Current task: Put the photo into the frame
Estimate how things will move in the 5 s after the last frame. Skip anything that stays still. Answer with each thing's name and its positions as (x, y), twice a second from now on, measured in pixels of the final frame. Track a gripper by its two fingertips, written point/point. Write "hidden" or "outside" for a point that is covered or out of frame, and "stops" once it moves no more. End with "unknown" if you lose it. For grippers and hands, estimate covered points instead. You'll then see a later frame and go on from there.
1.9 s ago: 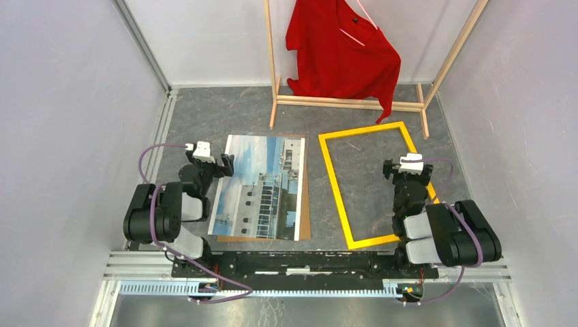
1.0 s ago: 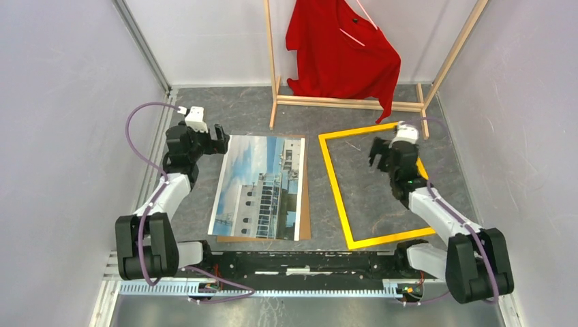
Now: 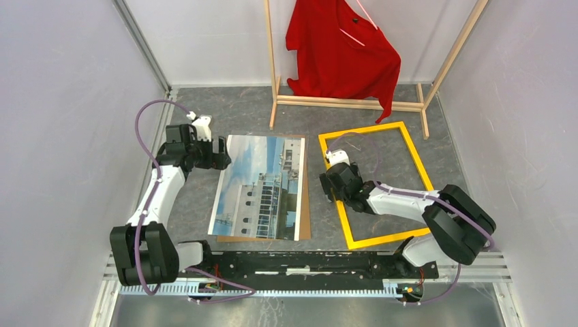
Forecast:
yellow wooden picture frame: (378, 182) (379, 180) (365, 164) (342, 163) (326, 165) (323, 163) (331, 155) (338, 154) (349, 156) (358, 155) (354, 159)
robot's left gripper: (208, 157)/(230, 160) (214, 159)/(235, 162) (236, 161)/(255, 169) (245, 150)/(264, 160) (252, 140)/(271, 151) (272, 125)/(292, 135) (289, 103)/(311, 114) (304, 103)/(325, 114) (315, 103)/(337, 115) (290, 129)/(310, 141) (258, 133)/(280, 142)
robot's right gripper: (331, 191)/(350, 184) (335, 186)/(339, 185) (323, 165)/(328, 164) (307, 152)/(311, 153) (294, 145)/(297, 147) (303, 136)/(305, 139) (309, 120)/(319, 128) (322, 120)/(339, 122) (351, 123)/(356, 123) (377, 124)/(382, 124) (387, 131)/(393, 132)

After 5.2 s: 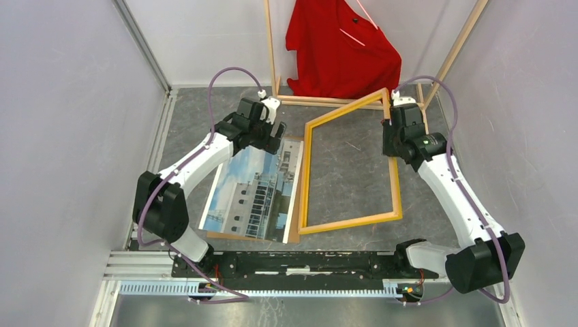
yellow wooden picture frame: (348, 164) (343, 176) (341, 181) (343, 180) (344, 179) (345, 178) (345, 178) (350, 175) (355, 173) stops
photo of a white building: (255, 187) (247, 188) (242, 189) stops
brown backing board: (258, 188) (251, 189) stops
clear plastic sheet: (255, 187) (247, 188) (242, 189) stops
robot's left gripper: (256, 136)/(278, 145) (249, 136)/(271, 145) (249, 139)/(270, 149) (248, 140)/(269, 150) (243, 139)/(264, 148) (186, 140)/(210, 142) (178, 168)/(202, 170) (167, 166)/(192, 170) (171, 171)/(195, 175) (176, 169)/(199, 171) (177, 166)/(200, 167)
robot's right gripper: (386, 147)/(392, 147) (386, 168)/(392, 168) (385, 176)/(390, 176) (386, 175)/(391, 175) (386, 173)/(401, 171) (334, 171)/(355, 165) (295, 192)/(312, 182) (304, 188)/(319, 181) (302, 185)/(323, 175) (279, 166)/(301, 158) (279, 160)/(299, 155)

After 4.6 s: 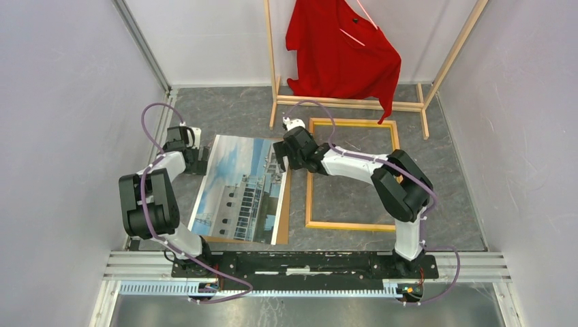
clear plastic sheet: (242, 189) (242, 189) (242, 189) (242, 189) (239, 187) (237, 187) (238, 188) (242, 190) (326, 174) (357, 180) (356, 183)
robot's left gripper: (177, 169)/(200, 171) (177, 165)/(200, 166) (182, 160)/(204, 163) (181, 159)/(204, 162) (181, 159)/(204, 162) (181, 159)/(204, 162) (181, 161)/(204, 164) (179, 161)/(203, 164) (209, 145)/(231, 155) (268, 132)/(287, 145) (296, 145)/(314, 156)
robot's right gripper: (281, 164)/(303, 158) (277, 158)/(296, 154) (273, 157)/(291, 152) (272, 162)/(289, 153) (265, 153)/(282, 145) (261, 147)/(274, 147) (261, 153)/(265, 154) (273, 157)/(273, 157) (358, 135)/(358, 135) (398, 152)/(398, 152) (401, 155)/(401, 155)

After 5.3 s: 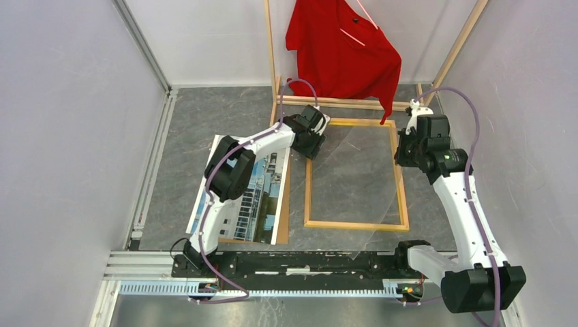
yellow wooden picture frame: (354, 173) (342, 173) (332, 173) stops
photo of a white building: (242, 189) (237, 189) (232, 189) (229, 189) stops
clear plastic sheet: (354, 184) (340, 188) (328, 191) (326, 193) (326, 195) (326, 195) (326, 195) (327, 195) (326, 182) (328, 174) (330, 169)
robot's left gripper: (301, 151)/(313, 158) (289, 155)/(296, 161) (276, 148)/(289, 160) (266, 156)/(280, 168) (265, 156)/(279, 169) (256, 153)/(271, 164) (256, 163)/(270, 174) (258, 164)/(272, 175) (255, 162)/(270, 174) (252, 156)/(267, 167) (252, 156)/(267, 167)
robot's right gripper: (396, 156)/(396, 156) (376, 164)/(376, 164) (365, 163)/(366, 163) (363, 175)/(385, 179) (359, 197)/(379, 203) (355, 202)/(372, 208) (350, 203)/(363, 210) (350, 209)/(352, 211) (356, 175)/(356, 175) (361, 158)/(361, 158) (366, 157)/(366, 157)

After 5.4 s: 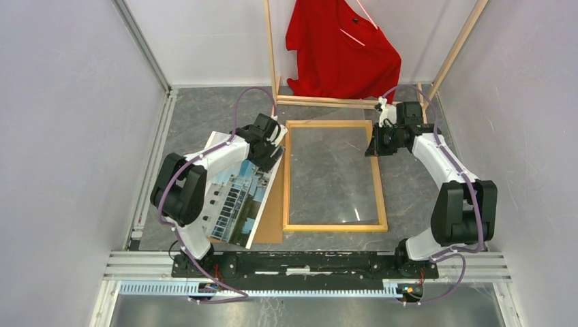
yellow wooden picture frame: (332, 173) (332, 174) (331, 178) (327, 178) (326, 179) stops
brown backing board: (241, 190) (240, 190) (238, 190) (234, 190) (233, 189) stops
clear plastic sheet: (332, 165) (332, 168) (331, 174) (326, 168) (322, 164) (321, 164) (321, 165) (321, 169) (323, 173) stops
robot's left gripper: (251, 157)/(267, 168) (257, 158)/(272, 170) (263, 157)/(277, 169) (264, 157)/(278, 169) (260, 157)/(275, 168) (256, 154)/(271, 164) (250, 154)/(266, 163) (249, 155)/(265, 164) (249, 157)/(264, 166) (251, 158)/(266, 167) (256, 162)/(271, 171)
robot's right gripper: (366, 154)/(366, 154) (366, 158)/(366, 158) (367, 165)/(367, 165) (360, 161)/(360, 161) (354, 154)/(354, 154) (355, 151)/(355, 151) (355, 151)/(355, 151) (354, 156)/(354, 156) (356, 160)/(356, 160) (360, 165)/(360, 165) (360, 167)/(360, 167)

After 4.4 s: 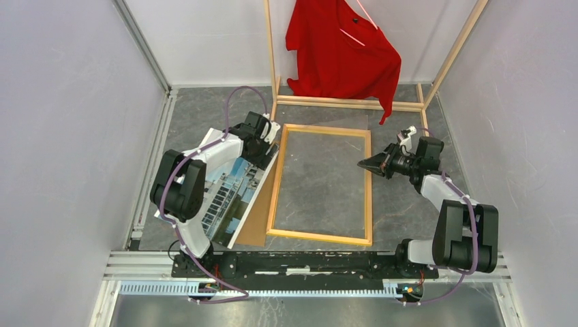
robot's right gripper: (359, 163)/(359, 163) (360, 167)/(360, 167) (359, 165)/(359, 165) (356, 160)/(356, 160) (355, 158)/(355, 158) (352, 157)/(352, 157) (351, 158)/(351, 158) (354, 164)/(354, 164) (349, 164)/(357, 169) (347, 166)/(360, 170) (344, 168)/(361, 172)

